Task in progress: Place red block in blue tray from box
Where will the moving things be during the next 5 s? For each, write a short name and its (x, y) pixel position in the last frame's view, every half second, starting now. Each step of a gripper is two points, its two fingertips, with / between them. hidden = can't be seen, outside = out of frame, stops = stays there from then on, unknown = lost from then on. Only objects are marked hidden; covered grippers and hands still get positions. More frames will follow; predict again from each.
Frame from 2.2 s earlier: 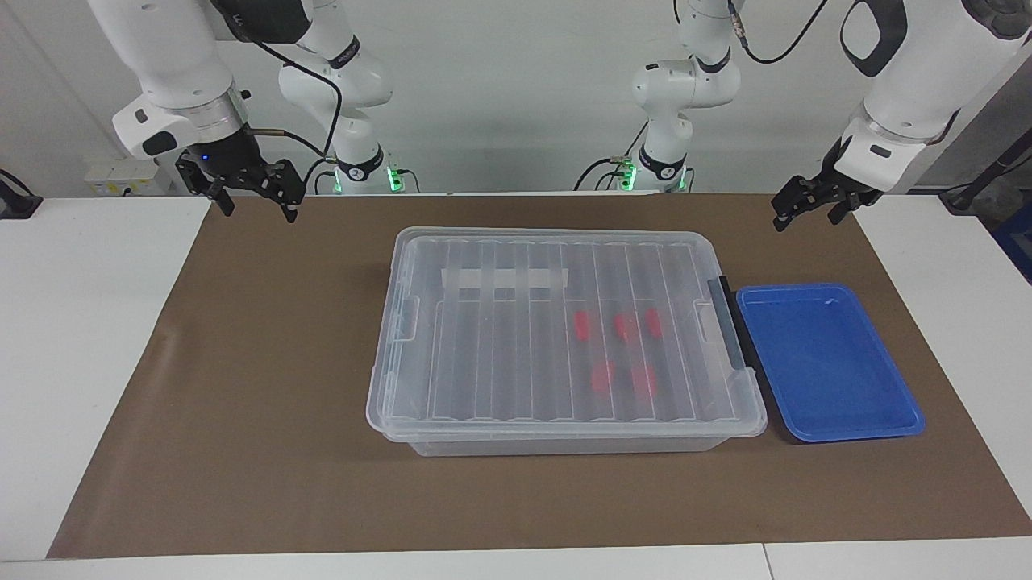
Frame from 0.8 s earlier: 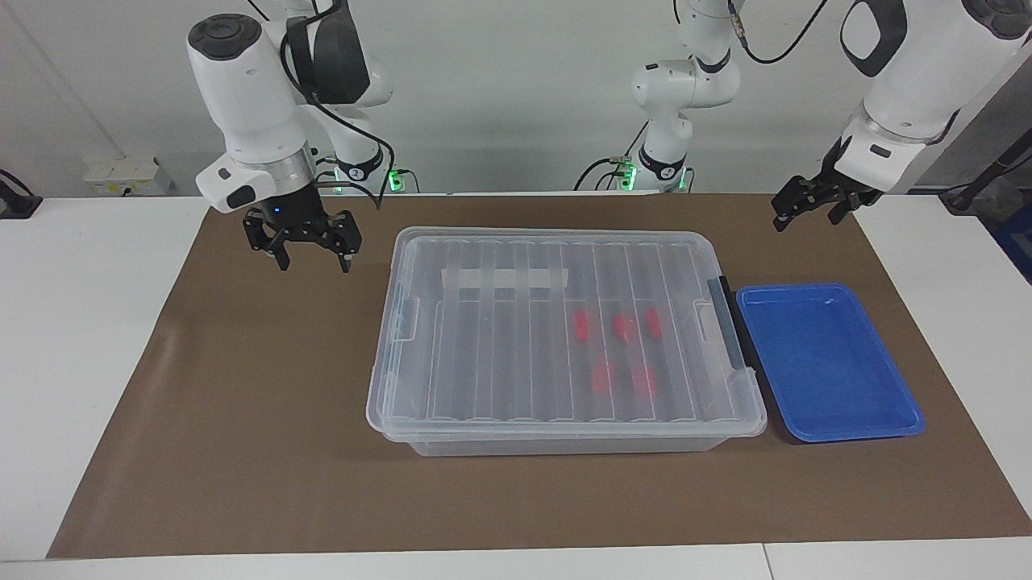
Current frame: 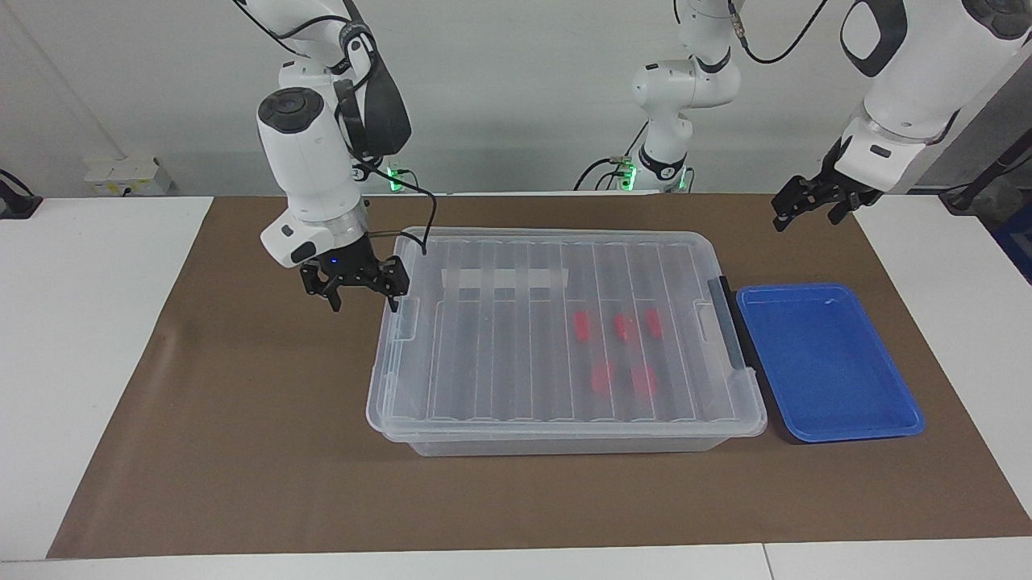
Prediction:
clear plastic box lid: (558, 329) (557, 329) (542, 329) (498, 329) (449, 327) (417, 327) (407, 327) stops
robot's left gripper: (782, 226)/(833, 219) (782, 226)/(833, 219) (782, 226)/(833, 219) (782, 226)/(833, 219) (782, 226)/(833, 219) (782, 226)/(833, 219) (778, 226)/(829, 219) (721, 252)/(767, 236) (651, 289)/(690, 270) (621, 313)/(657, 297) (606, 322)/(642, 307)
robot's right gripper: (344, 314)/(396, 315) (347, 317)/(398, 316) (331, 322)/(384, 317) (285, 329)/(339, 318) (235, 335)/(289, 314) (203, 336)/(256, 310) (194, 336)/(246, 308) (191, 335)/(244, 307) (178, 288)/(239, 271) (219, 251)/(280, 252) (212, 222)/(273, 228)

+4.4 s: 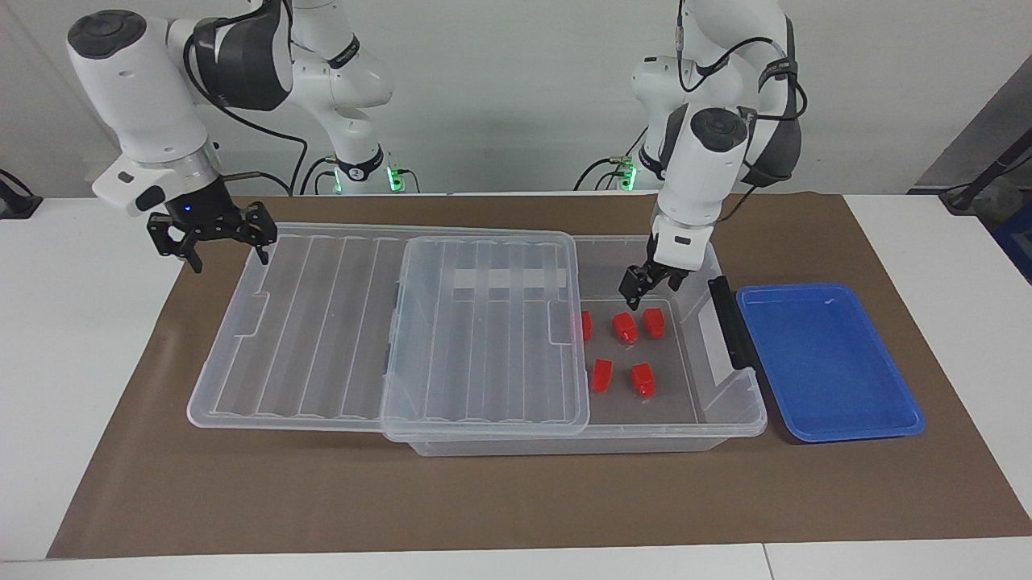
red block: (624, 327) (624, 327) (624, 327) (625, 328) (627, 329) (625, 331) (632, 321) (650, 297) (747, 277) (838, 284) (837, 317)
robot's left gripper: (628, 312)/(664, 295) (607, 320)/(642, 305) (602, 333)/(636, 318) (601, 336)/(635, 321) (603, 336)/(633, 323) (612, 334)/(626, 329) (619, 324)/(633, 319) (646, 292)/(662, 285) (730, 272)/(749, 268) (831, 279)/(849, 278) (826, 314)/(843, 312)
robot's right gripper: (213, 259)/(274, 257) (214, 223)/(275, 229) (216, 221)/(275, 228) (220, 221)/(279, 227) (220, 220)/(279, 226) (220, 220)/(279, 226) (220, 224)/(278, 230) (221, 266)/(234, 268) (196, 304)/(197, 304) (202, 324)/(203, 324) (213, 329)/(214, 329)

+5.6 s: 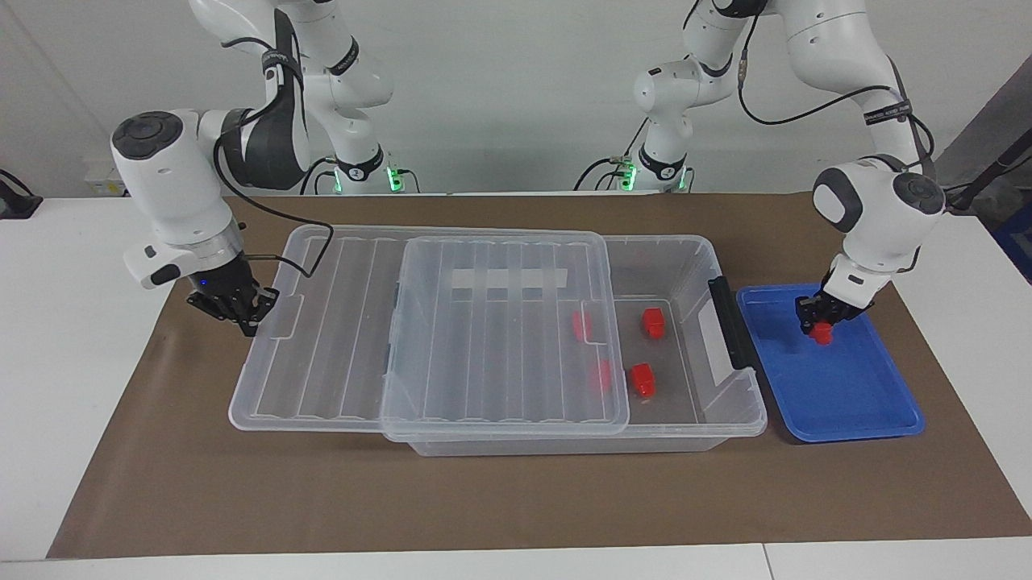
clear plastic box lid: (437, 327) (482, 328) (517, 329) (536, 329) (548, 329) (552, 329) stops
red block: (821, 330) (809, 342) stops
robot's left gripper: (807, 330)/(823, 329) (796, 341)/(811, 340) (793, 345)/(811, 343) (783, 339)/(824, 335) (810, 293)/(857, 289) (798, 247)/(852, 247) (756, 231)/(811, 236) (747, 206)/(804, 212) stops
robot's right gripper: (251, 332)/(252, 332) (296, 331)/(297, 331) (343, 325)/(343, 325) (360, 322)/(360, 321) (370, 319)/(371, 319) (371, 319)/(371, 319) (375, 318)/(376, 318) (376, 317)/(376, 317) (332, 294)/(336, 293) (253, 268)/(301, 271) (215, 219)/(273, 226)

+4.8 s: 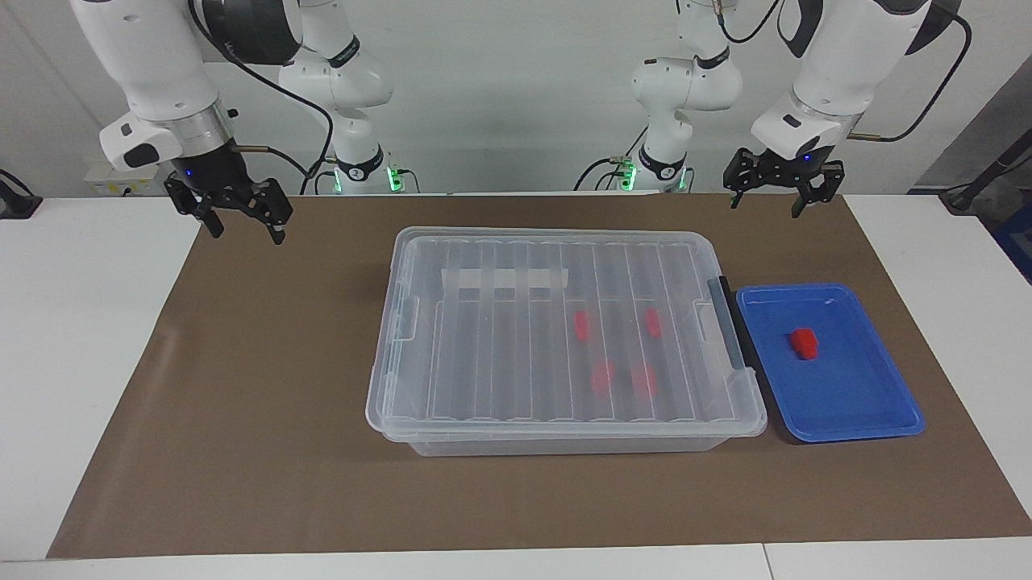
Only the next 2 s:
robot's right gripper: (222, 235)/(279, 241) (214, 209)/(272, 216) (215, 209)/(273, 216) (222, 208)/(281, 214) (223, 208)/(282, 214)

